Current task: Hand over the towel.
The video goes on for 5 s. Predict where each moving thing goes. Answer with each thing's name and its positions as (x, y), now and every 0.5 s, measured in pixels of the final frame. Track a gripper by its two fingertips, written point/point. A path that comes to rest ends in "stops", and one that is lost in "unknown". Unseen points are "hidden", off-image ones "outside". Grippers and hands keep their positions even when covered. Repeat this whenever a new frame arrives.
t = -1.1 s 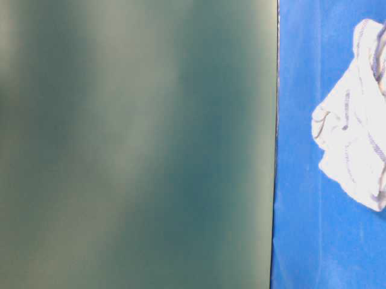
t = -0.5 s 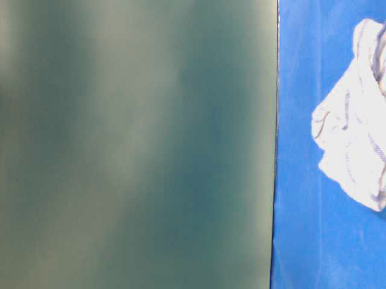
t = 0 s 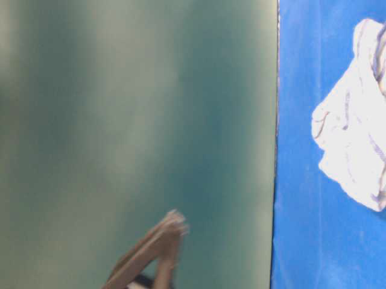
white towel with blue stripes: (361, 120) (361, 120) (353, 121) (302, 125) (211, 139) (196, 164) (196, 164) (199, 165) (197, 185) (194, 211) (193, 200)
left gripper: (175, 213)/(185, 226) (356, 158)/(384, 158) (352, 155)/(365, 161) (241, 155)/(248, 155) (90, 169)/(96, 170) (75, 186)/(81, 187) (74, 186)/(81, 188) (73, 186)/(79, 188) (71, 186)/(78, 188) (70, 186)/(77, 188) (55, 208)/(77, 205)
right gripper: outside outside outside outside outside outside outside (138, 165)/(145, 152) (149, 190)/(153, 178) (163, 222)/(164, 213) (157, 203)/(159, 195)

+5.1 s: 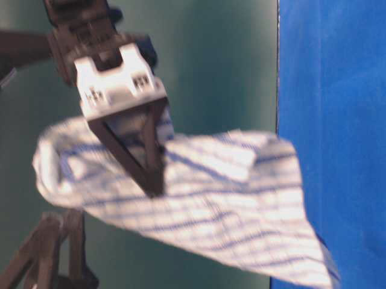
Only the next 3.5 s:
white towel with blue stripes: (193, 196) (154, 94) (271, 118) (344, 144) (341, 148) (345, 158) (361, 160) (361, 160)
left gripper: (51, 214)/(77, 210) (30, 272)/(38, 275) (35, 271)/(43, 274) (43, 270)/(51, 273) (49, 271)/(57, 273) (52, 271)/(61, 274) (54, 272)/(63, 275) (57, 273)/(66, 276)
right gripper: (156, 197)/(157, 189) (107, 99)/(108, 91) (246, 130)/(245, 124) (377, 151)/(372, 149) (372, 153)/(361, 149) (265, 126)/(252, 120) (110, 74)/(103, 65) (84, 45)/(70, 34)

